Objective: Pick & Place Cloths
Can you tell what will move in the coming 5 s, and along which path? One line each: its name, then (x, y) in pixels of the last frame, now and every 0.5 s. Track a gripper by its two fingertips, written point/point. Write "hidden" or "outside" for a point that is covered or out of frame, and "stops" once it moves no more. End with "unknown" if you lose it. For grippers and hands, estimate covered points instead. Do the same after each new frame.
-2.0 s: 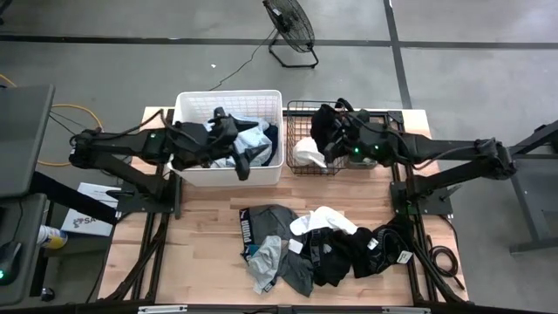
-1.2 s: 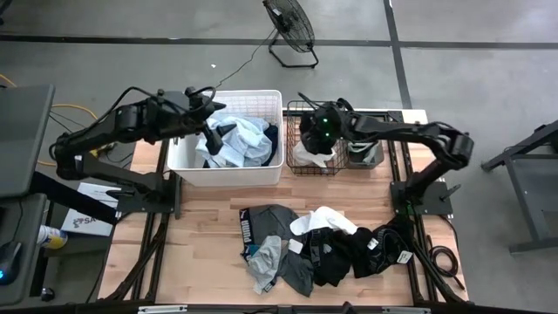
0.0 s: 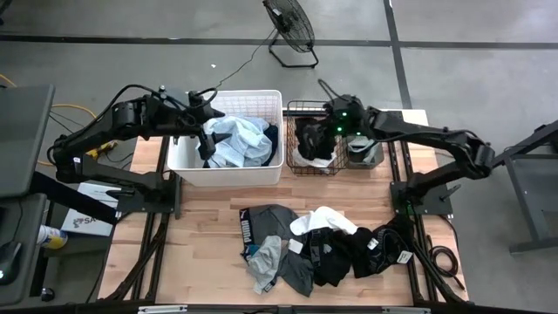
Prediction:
dark gray boxer briefs: (279, 244) (279, 244) (279, 244) (279, 244) (279, 244) (279, 244) (279, 244) (274, 241) (271, 226) (279, 206) (290, 195)
light gray sock with teal toe: (264, 263) (264, 263) (264, 263) (264, 263) (264, 263) (264, 263) (260, 258) (253, 249) (254, 239) (260, 235) (260, 239)
robot's left gripper: (225, 115)/(232, 134) (232, 139)/(234, 157) (241, 185)/(237, 203) (247, 207)/(243, 225) (248, 209)/(246, 226) (248, 210)/(247, 226) (245, 217)/(245, 218) (235, 211)/(235, 211) (245, 200)/(245, 200) (268, 187)/(268, 188) (284, 169)/(284, 169)
robot's right gripper: (304, 129)/(314, 124) (317, 137)/(325, 132) (320, 153)/(325, 144) (321, 164)/(324, 151) (322, 166)/(326, 154) (323, 166)/(327, 154) (323, 167)/(327, 154) (324, 167)/(328, 155) (324, 168)/(328, 155) (322, 168)/(325, 155) (320, 178)/(318, 161)

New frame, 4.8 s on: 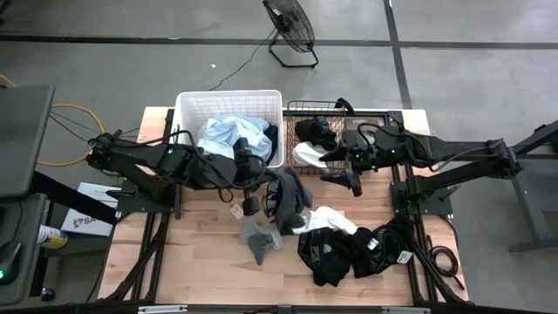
dark gray boxer briefs: (288, 199) (293, 189) (295, 181) (291, 182) (288, 183) (292, 181) (301, 184) (316, 170) (328, 139) (330, 120) (321, 133)
robot's left gripper: (277, 175)/(277, 175) (291, 159)/(291, 159) (296, 150)/(296, 150) (305, 144)/(305, 145) (310, 149)/(310, 149) (310, 150)/(310, 150) (309, 148)/(310, 156) (283, 116)/(291, 141) (258, 120)/(267, 142) (252, 124)/(261, 145) (243, 120)/(251, 142)
robot's right gripper: (321, 177)/(319, 161) (321, 183)/(317, 165) (316, 181)/(314, 158) (298, 187)/(297, 165) (285, 187)/(285, 166) (286, 184)/(285, 179) (297, 178)/(297, 178) (315, 162)/(315, 162) (333, 122)/(333, 122) (322, 108)/(322, 108) (314, 121)/(314, 121)

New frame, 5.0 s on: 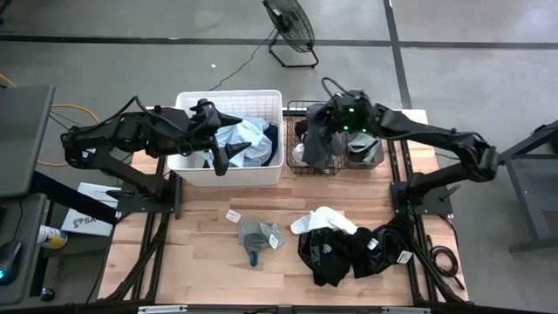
dark gray boxer briefs: (321, 133) (317, 143) stops
robot's left gripper: (243, 120)/(251, 142) (237, 126)/(246, 148) (235, 130)/(242, 152) (234, 133)/(240, 155) (234, 136)/(240, 159) (234, 142)/(240, 163) (232, 160)/(235, 179) (227, 173)/(228, 193) (224, 181)/(222, 201) (220, 184)/(218, 204) (219, 186)/(216, 206)
robot's right gripper: (314, 121)/(314, 121) (310, 138)/(310, 138) (312, 148)/(312, 147) (307, 145)/(313, 138) (313, 145)/(321, 137) (318, 175)/(322, 164) (334, 230)/(332, 215) (348, 257)/(353, 247) (378, 248)/(397, 244) (378, 234)/(397, 237) (377, 234)/(396, 238)

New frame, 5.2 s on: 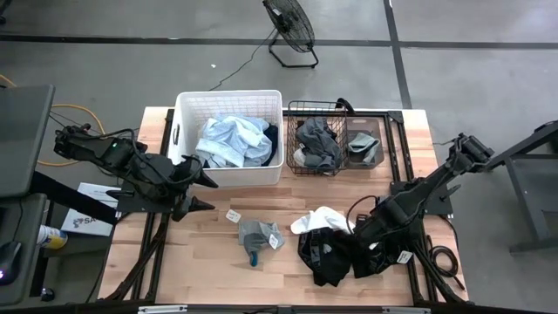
black briefs with lettered waistband: (382, 249) (382, 249) (382, 249) (382, 249) (382, 249) (382, 249) (381, 249) (378, 244) (375, 239) (358, 219) (338, 190)
robot's left gripper: (218, 187)/(215, 207) (218, 187)/(215, 207) (216, 183)/(212, 203) (208, 176)/(204, 192) (215, 184)/(209, 199) stops
robot's right gripper: (378, 231)/(397, 233) (374, 236)/(385, 222) (369, 228)/(374, 211) (369, 231)/(373, 214) (383, 238)/(383, 221) (394, 241)/(390, 223) (387, 236)/(386, 223) (382, 235)/(382, 235) (366, 228)/(366, 228) (350, 200)/(350, 200) (344, 166)/(344, 166)

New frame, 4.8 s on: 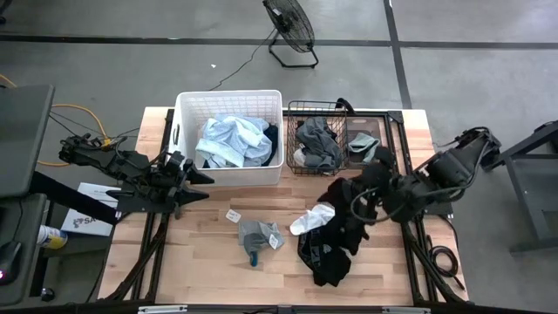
black briefs with lettered waistband: (348, 208) (323, 163) (322, 137) (323, 128) (317, 135) (313, 141) stops
robot's left gripper: (215, 183)/(210, 197) (215, 185)/(209, 199) (215, 181)/(211, 195) (214, 164)/(214, 178) (213, 157)/(214, 176) (203, 152)/(202, 171) (203, 152)/(202, 171) (206, 158)/(204, 177) (207, 161)/(204, 178) (207, 168)/(202, 185) (206, 180)/(197, 198)
robot's right gripper: (347, 181)/(347, 181) (343, 138)/(343, 138) (340, 103)/(340, 103) (322, 92)/(322, 92) (317, 116)/(317, 116) (316, 128)/(316, 128) (316, 135)/(316, 135) (321, 138)/(321, 138) (325, 137)/(325, 137) (327, 139)/(330, 133) (330, 144)/(338, 135)

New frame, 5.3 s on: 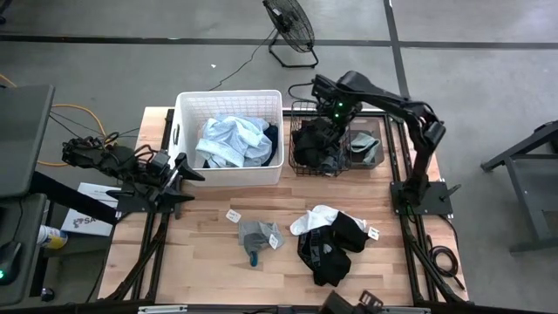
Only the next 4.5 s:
robot's left gripper: (206, 181)/(196, 199) (206, 182)/(197, 200) (206, 184)/(197, 201) (204, 192)/(193, 209) stops
robot's right gripper: (333, 138)/(341, 129) (332, 138)/(343, 130) (332, 157)/(343, 148) (332, 182)/(346, 176) (321, 224)/(334, 216) (321, 260)/(327, 244) (321, 265)/(321, 248) (324, 263)/(324, 247) (324, 267)/(324, 252) (325, 272)/(325, 270)

